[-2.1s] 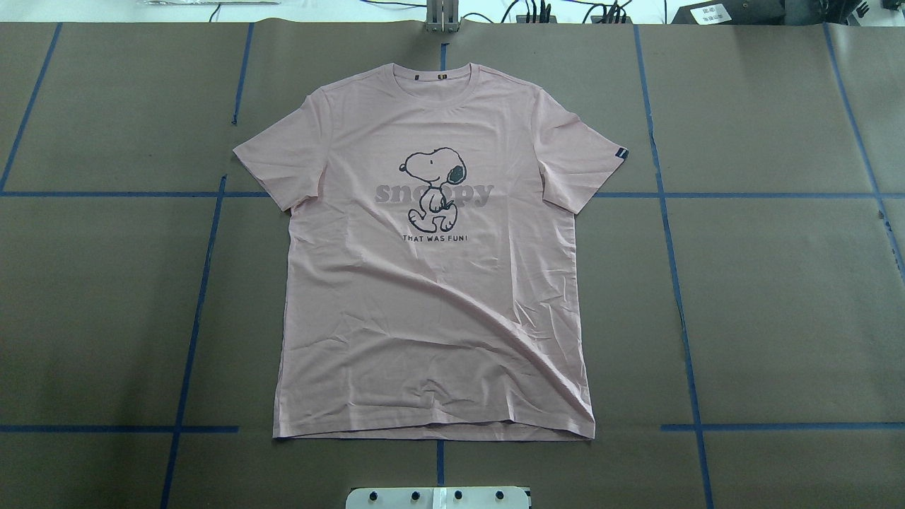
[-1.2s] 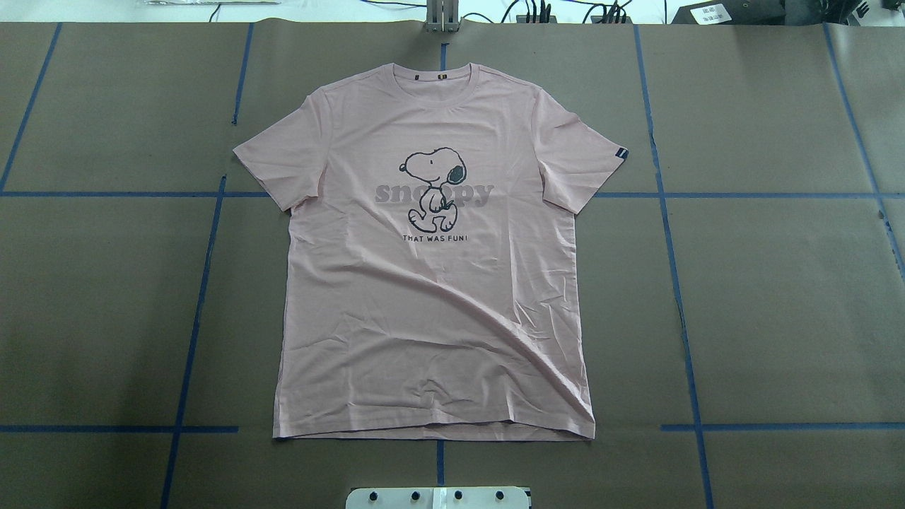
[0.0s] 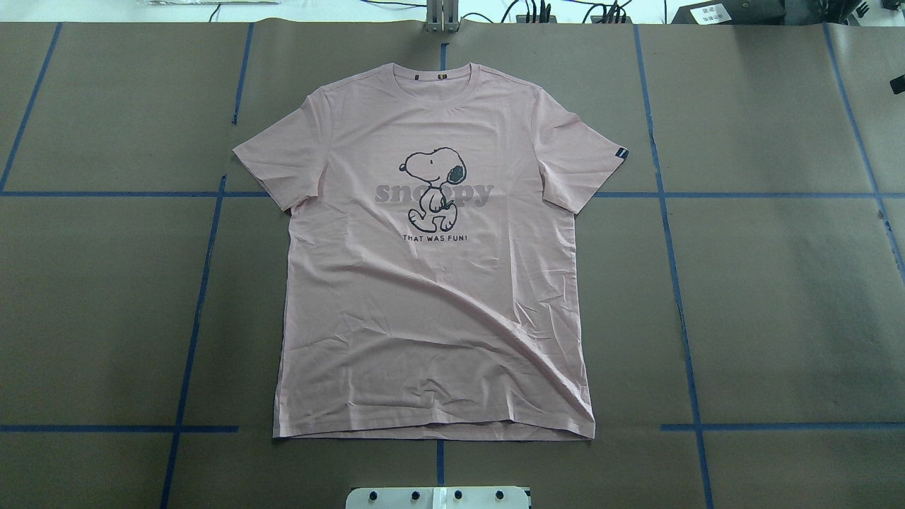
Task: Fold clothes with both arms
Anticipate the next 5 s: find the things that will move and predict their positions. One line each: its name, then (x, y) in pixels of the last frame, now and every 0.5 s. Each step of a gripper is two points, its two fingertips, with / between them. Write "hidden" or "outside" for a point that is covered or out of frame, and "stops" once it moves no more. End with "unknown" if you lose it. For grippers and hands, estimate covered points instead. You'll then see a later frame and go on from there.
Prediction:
robot's left gripper: outside outside (1, 31)/(39, 67) (3, 32)/(41, 69) (3, 33)/(41, 69) stops
robot's right gripper: (889, 86)/outside (770, 70)/(818, 65) (643, 91)/(685, 95) (610, 127)/(642, 130) (602, 144)/(632, 146) (603, 152)/(630, 153) (614, 154)/(623, 154) (614, 144)/(615, 144) (558, 117)/(559, 117) (511, 127)/(512, 127) (479, 119)/(517, 124)

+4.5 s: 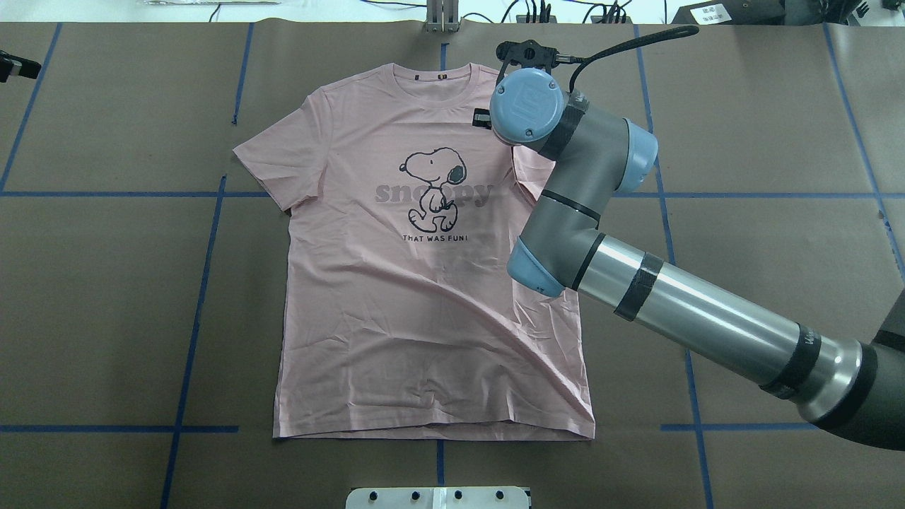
robot's left gripper: (1, 36)/(39, 72) (5, 41)/(43, 75) (85, 76)/(124, 94) (179, 119)/(214, 124) (221, 141)/(250, 143) (227, 143)/(253, 145) (236, 148)/(255, 150) (250, 148)/(251, 148) (280, 132)/(281, 133) (340, 135)/(341, 135) (348, 141)/(368, 142)
robot's right gripper: (509, 128)/(511, 128) (478, 117)/(518, 122) (542, 78)/(593, 78) (653, 80)/(699, 74) (666, 84)/(710, 78) stops

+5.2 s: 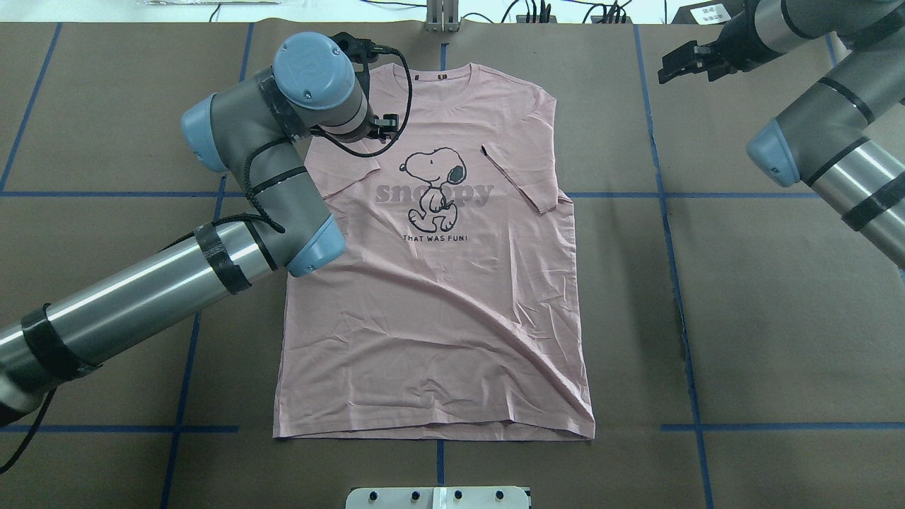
robot's left gripper: (344, 137)/(379, 139) (309, 160)/(362, 165) (287, 263)/(341, 268) (259, 375)/(311, 376) (268, 415)/(296, 415) (267, 420)/(293, 420) (275, 428)/(289, 427) (283, 431)/(283, 431) stops
robot's right gripper: (659, 79)/(704, 77) (616, 138)/(666, 144) (588, 283)/(644, 294) (564, 364)/(621, 374) (562, 370)/(619, 380) (562, 369)/(619, 380) (562, 369)/(619, 379) (560, 371)/(617, 381) (560, 393)/(606, 402) (569, 414)/(601, 420) (574, 419)/(604, 425)

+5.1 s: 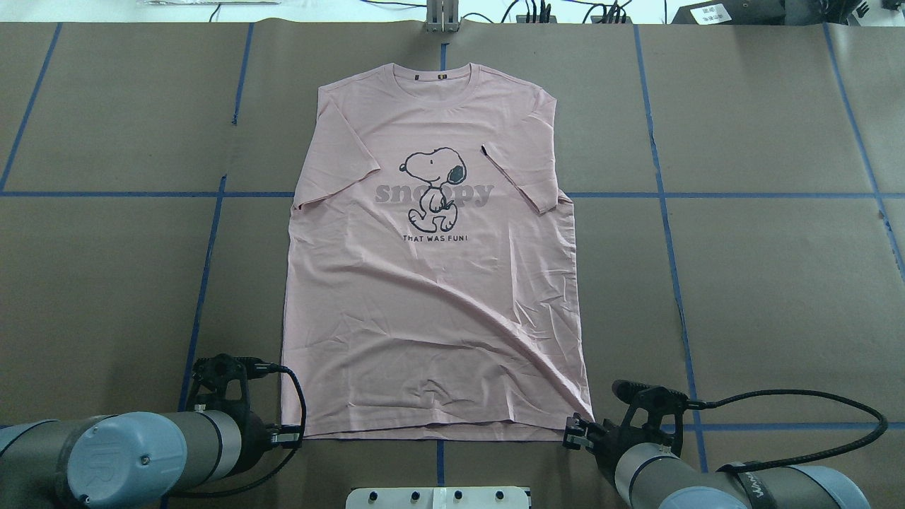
pink Snoopy T-shirt: (434, 256) (434, 256) (434, 256) (436, 265) (443, 303) (445, 299) (441, 259) (440, 247) (439, 236) (438, 228) (438, 228)
robot's left gripper: (286, 430)/(286, 430) (287, 430)/(287, 430) (288, 430)/(288, 430) (289, 434)/(290, 434) (269, 463)/(270, 463) (280, 409)/(281, 409) (296, 275)/(296, 275) (289, 193)/(290, 193) (287, 148)/(292, 148) (252, 117)/(291, 129) (243, 136)/(292, 150)
robot's right gripper: (574, 419)/(603, 425) (576, 420)/(600, 424) (584, 424)/(585, 424) (588, 423)/(589, 423) (636, 439)/(637, 439) (627, 409)/(628, 409) (589, 266)/(590, 266) (584, 177)/(585, 177) (566, 127)/(571, 128) (573, 96)/(611, 97) (584, 101)/(634, 101)

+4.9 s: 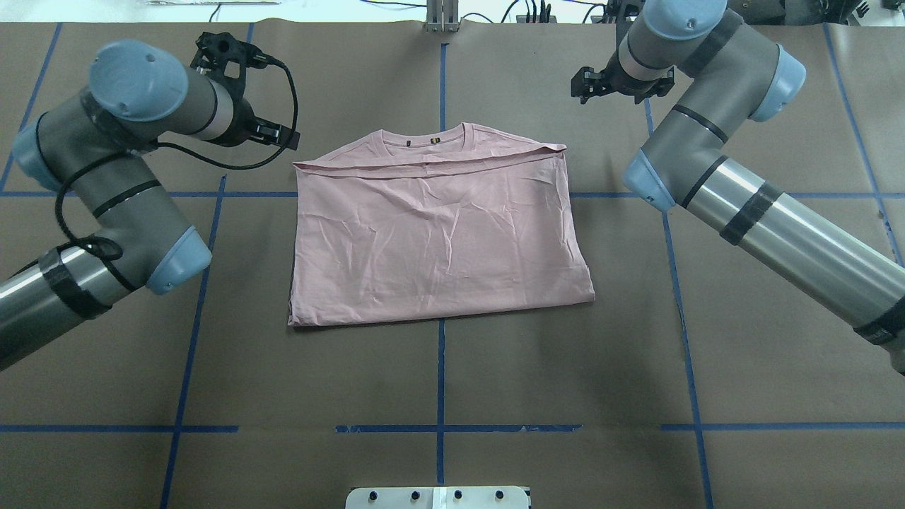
pink Snoopy T-shirt: (438, 228) (438, 228) (438, 228) (438, 228) (438, 228) (437, 227) (421, 225) (387, 204) (353, 181) (335, 170) (335, 170)
robot's left gripper: (243, 130)/(292, 144) (260, 223)/(310, 232) (292, 306)/(331, 308) (290, 320)/(324, 321) (289, 323)/(319, 324) (302, 321)/(302, 321) (250, 260)/(251, 260) (222, 141)/(222, 141) (220, 81)/(220, 81) (205, 71)/(234, 84) (198, 68)/(243, 86)
robot's right gripper: (583, 100)/(632, 100) (591, 105)/(641, 105) (593, 105)/(644, 105) (595, 107)/(646, 107) (597, 109)/(647, 109) (598, 110)/(648, 110) (597, 110)/(648, 110) (596, 111)/(646, 111) (589, 110)/(640, 111) (525, 131)/(573, 140) (470, 174)/(497, 181)

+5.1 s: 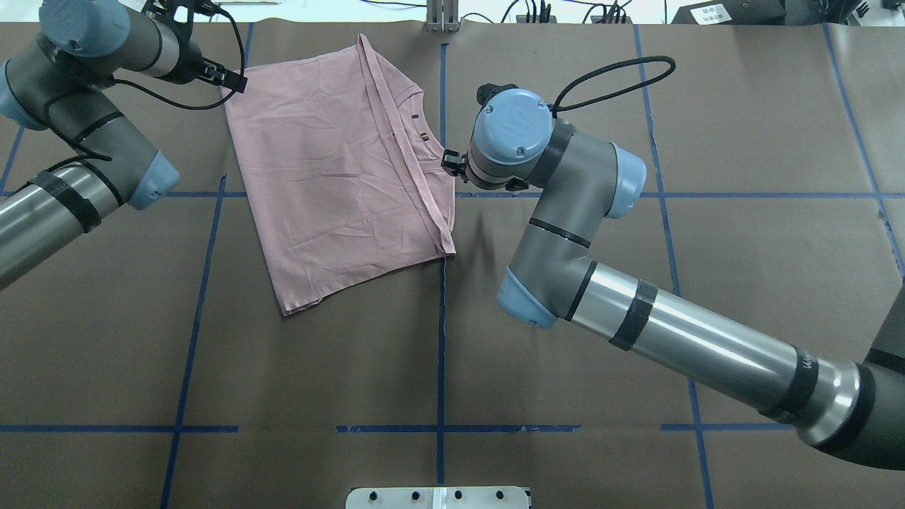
pink Snoopy T-shirt: (335, 170) (335, 170) (335, 170) (335, 170) (339, 171) (348, 179) (370, 199) (395, 223) (420, 266) stops
robot's left gripper: (199, 68)/(243, 87) (200, 69)/(245, 88) (197, 73)/(241, 92) (196, 73)/(240, 92) (196, 73)/(240, 92) (197, 73)/(241, 92) (203, 73)/(248, 91) (237, 92)/(283, 104) (271, 184)/(317, 191) (279, 326)/(329, 322) (308, 385)/(335, 380)
robot's right gripper: (466, 178)/(490, 184) (440, 199)/(459, 203) (436, 213)/(453, 216) (436, 225)/(452, 227) (440, 229)/(453, 230) (448, 228)/(450, 229) (470, 240)/(472, 240) (496, 305)/(498, 305) (507, 353)/(509, 353) stops

